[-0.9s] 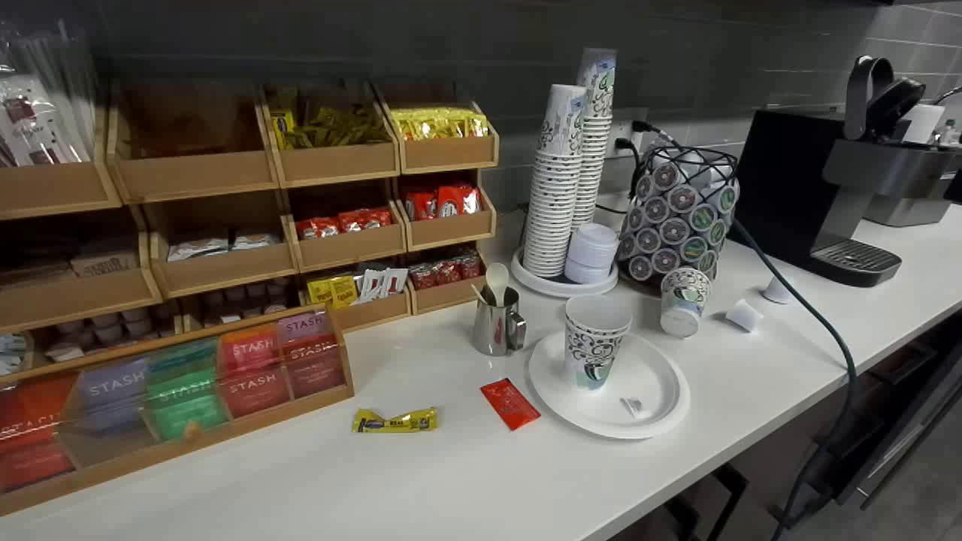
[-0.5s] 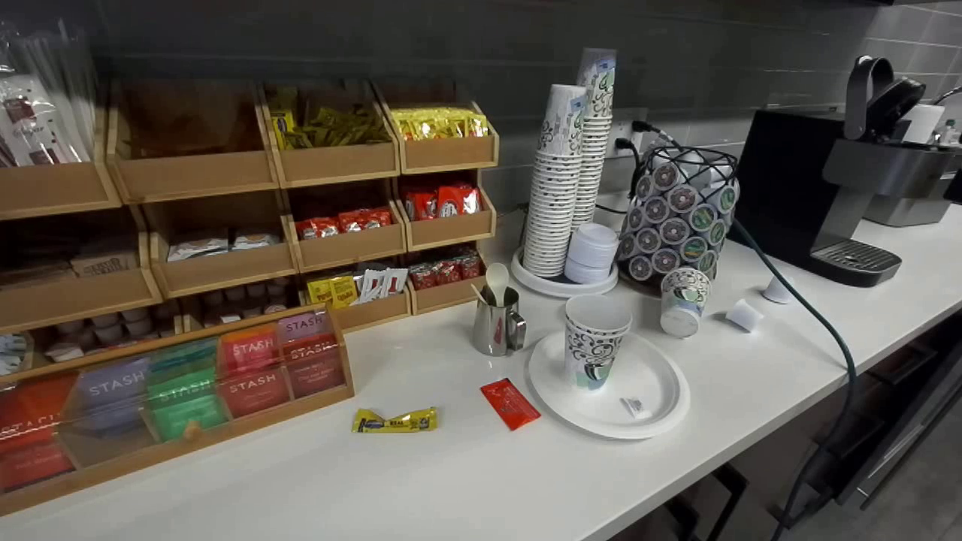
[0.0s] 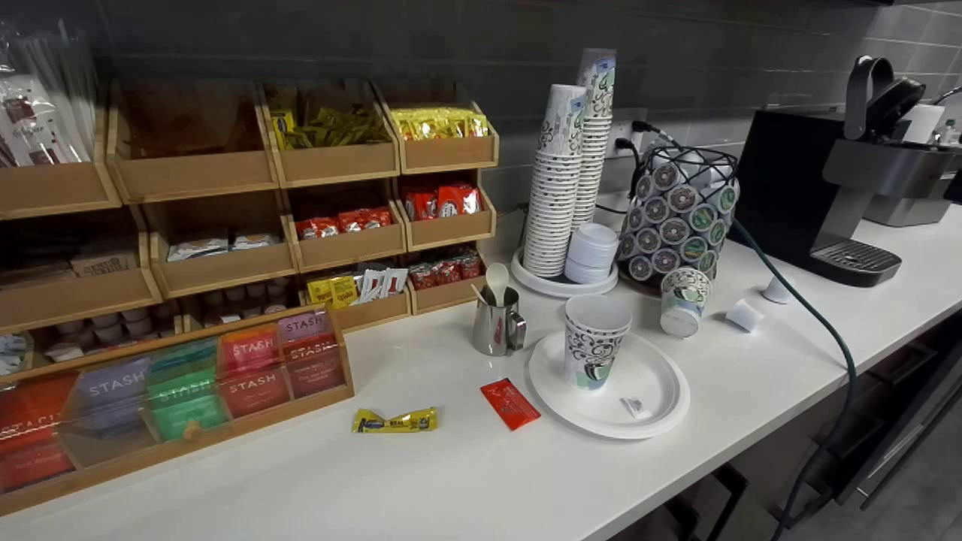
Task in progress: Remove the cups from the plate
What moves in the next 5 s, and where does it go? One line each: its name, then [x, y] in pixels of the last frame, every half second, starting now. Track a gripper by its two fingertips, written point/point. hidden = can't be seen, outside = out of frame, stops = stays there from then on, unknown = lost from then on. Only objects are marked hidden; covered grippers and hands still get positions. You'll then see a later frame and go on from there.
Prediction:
gripper: outside outside outside outside/[927, 197] [908, 225]/[823, 235] [896, 227]/[811, 237] [896, 227]/[811, 237] [890, 231]/[804, 241] [811, 281]/[714, 285] [780, 289]/[686, 291] [779, 288]/[685, 290]

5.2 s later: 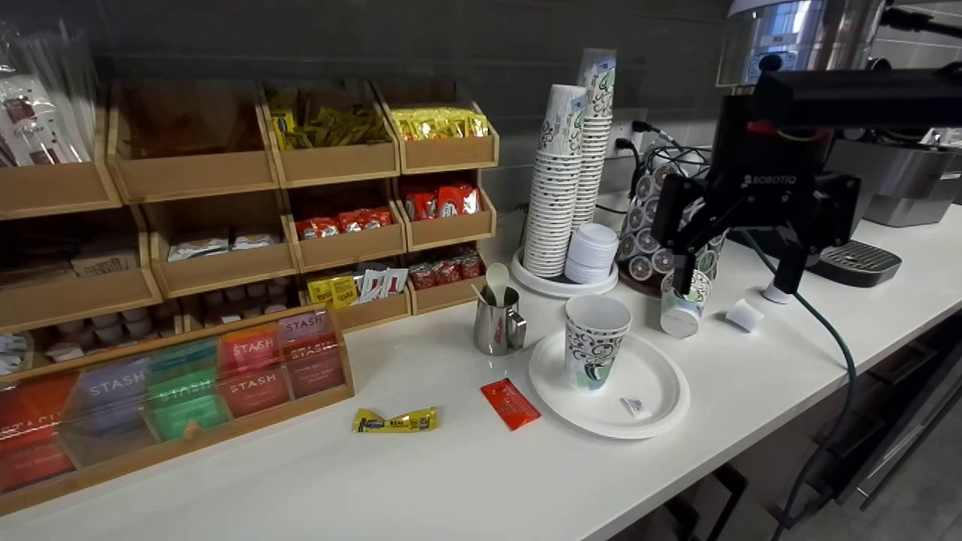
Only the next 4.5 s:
nested patterned paper cups: [595, 343] [595, 343] [595, 343] [595, 343] [597, 343] [597, 342] [586, 352] [563, 384] [540, 416] [528, 433]
gripper: [779, 288]/[685, 290] [742, 273]/[657, 262] [726, 304]/[647, 290] [690, 329]/[617, 309] [662, 347]/[616, 330] [637, 347]/[630, 344] [620, 322]/[616, 321] [579, 352]/[574, 352] [573, 405]/[568, 405] [581, 387]/[552, 388]

